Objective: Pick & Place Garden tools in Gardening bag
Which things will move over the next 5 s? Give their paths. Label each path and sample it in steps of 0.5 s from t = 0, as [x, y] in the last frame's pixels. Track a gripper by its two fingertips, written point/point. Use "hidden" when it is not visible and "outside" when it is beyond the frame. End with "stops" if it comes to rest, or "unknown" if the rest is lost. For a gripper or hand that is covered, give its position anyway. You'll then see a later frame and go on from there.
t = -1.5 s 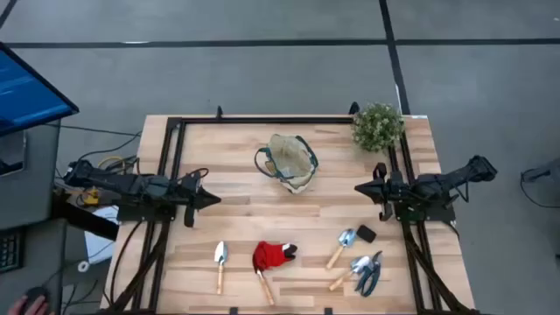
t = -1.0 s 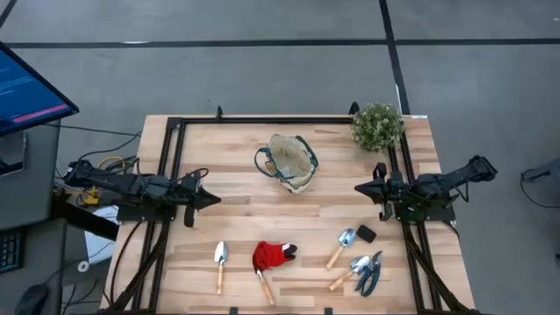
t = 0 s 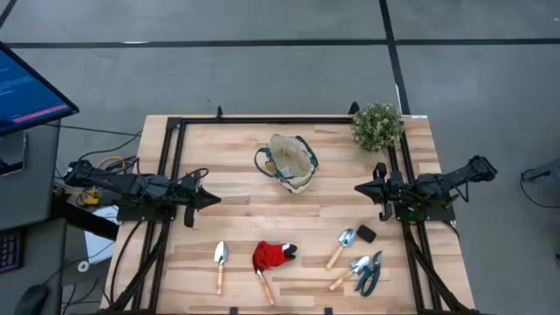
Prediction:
red gardening glove: [273, 255] [273, 255] [273, 255] [273, 255] [273, 255] [273, 255] [273, 255] [273, 255] [270, 255] [285, 167] hidden
left gripper: [221, 199]/[221, 201] [218, 194]/[218, 195] [214, 188]/[215, 190] [211, 182]/[212, 184] [209, 194]/[209, 196] [218, 199]/[218, 201] [220, 199]/[220, 200] stops
right gripper: [354, 189]/[354, 187] [361, 184]/[361, 182] [368, 179]/[368, 177] [375, 173]/[375, 171] [357, 187]/[357, 185] [309, 223]/[309, 220] [283, 254]/[279, 242] [275, 262]/[271, 245] [270, 256]/[270, 252] [285, 170]/[285, 166] [289, 151]/[289, 147]

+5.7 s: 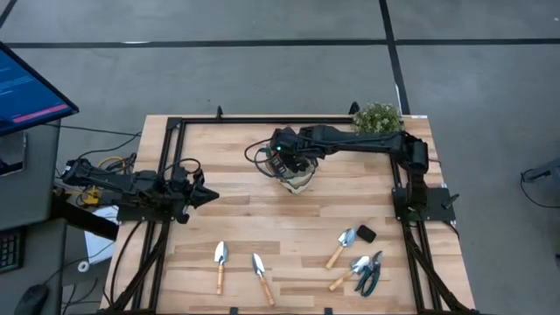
right gripper: [288, 163]/[288, 159] [288, 163]/[288, 159] [286, 166]/[289, 157] [285, 164]/[291, 153] [294, 163]/[298, 152] [320, 173]/[326, 163] [347, 207]/[350, 197] [352, 238]/[347, 228] [349, 249]/[338, 241] [350, 247]/[338, 239] [351, 245]/[338, 237]

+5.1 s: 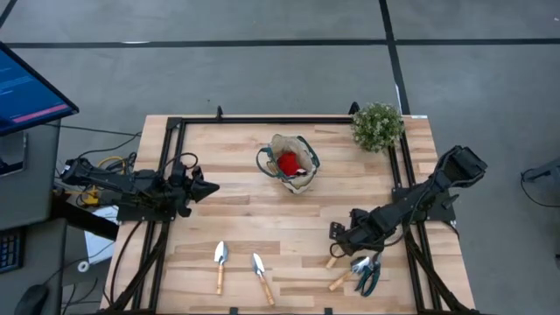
wide trowel with wooden handle: [341, 247] [338, 247] [334, 248] [331, 249] [333, 225] [336, 195] [344, 139] [329, 117] [321, 112] [326, 122] [315, 123]
left gripper: [220, 186]/[220, 187] [220, 184]/[220, 186] [220, 183]/[220, 185] [220, 182]/[220, 184] [219, 180]/[219, 182] [218, 177]/[218, 179] [216, 169]/[216, 171] [212, 161]/[213, 163] [208, 154]/[209, 155] [204, 149]/[206, 151] [202, 146]/[203, 148]
right gripper: [352, 245]/[338, 236] [346, 242]/[336, 236] [340, 240]/[334, 235] [334, 237]/[332, 234] [336, 214]/[335, 211] [337, 189]/[337, 185] [342, 133]/[345, 131] [331, 114]/[334, 111] [324, 109]/[327, 107] [330, 116]/[333, 115] [320, 118]/[323, 116]

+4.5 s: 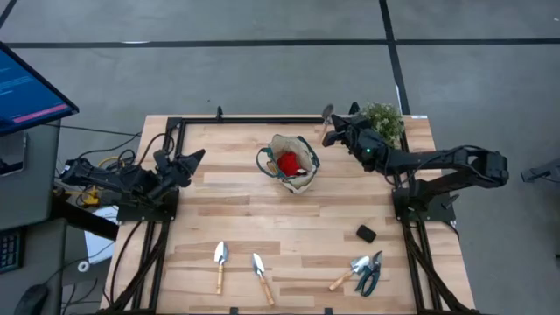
wide trowel with wooden handle: [326, 122] [315, 123] [321, 117] [314, 123] [308, 127] [307, 130] [305, 134] [301, 140] [300, 144] stops
right gripper: [330, 116]/[333, 115] [320, 118]/[323, 116] [327, 109]/[329, 108] [320, 116]/[322, 114] [314, 121]/[315, 119] [312, 123]/[314, 121] [309, 128]/[310, 125] [301, 134]/[304, 131] [300, 136]/[305, 132] [312, 134]/[318, 128] [329, 143]/[337, 136]

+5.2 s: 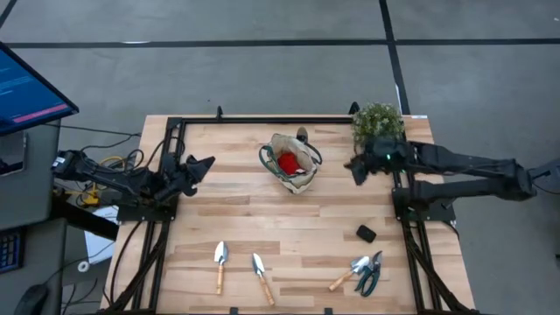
narrow trowel with wooden handle: [220, 266] [220, 266] [220, 266] [220, 266] [220, 266] [220, 266] [219, 267] [218, 266] [231, 239] [237, 184] [237, 151]
left gripper: [214, 157]/[215, 158] [256, 216]/[256, 218] [242, 241]/[239, 243] [236, 249]/[227, 251] [230, 258]/[216, 259] [228, 256]/[213, 257] [225, 254]/[215, 254] [223, 251]/[218, 250] [234, 227]/[230, 227] [235, 175]/[236, 176] [233, 146]/[235, 147]
right gripper: [344, 166]/[352, 158] [350, 199]/[357, 192] [352, 208]/[358, 200] [351, 206]/[357, 198] [350, 204]/[356, 196] [351, 204]/[356, 196] [351, 205]/[356, 196] [351, 204]/[356, 195] [348, 200]/[353, 192] [344, 196]/[349, 188] [342, 193]/[347, 186]

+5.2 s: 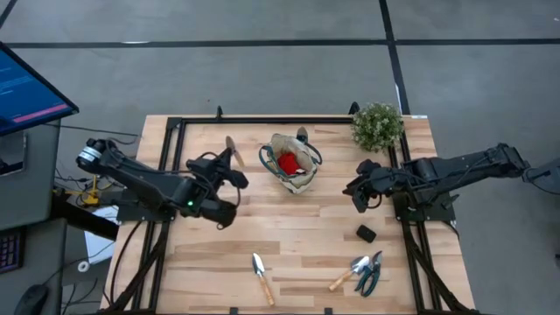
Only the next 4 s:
narrow trowel with wooden handle: [235, 151] [261, 160] [258, 153] [247, 141] [246, 135] [257, 137] [263, 140] [266, 145] [268, 150]
left gripper: [229, 148]/[232, 150] [256, 152]/[257, 155] [253, 146]/[254, 148] [240, 137]/[242, 139] [239, 132]/[240, 135] [250, 133]/[252, 136] [256, 135]/[258, 137] [260, 139]/[261, 141] [263, 143]/[265, 145]
right gripper: [342, 192]/[347, 186] [342, 188]/[346, 181] [341, 181]/[345, 175] [340, 173]/[345, 169] stops

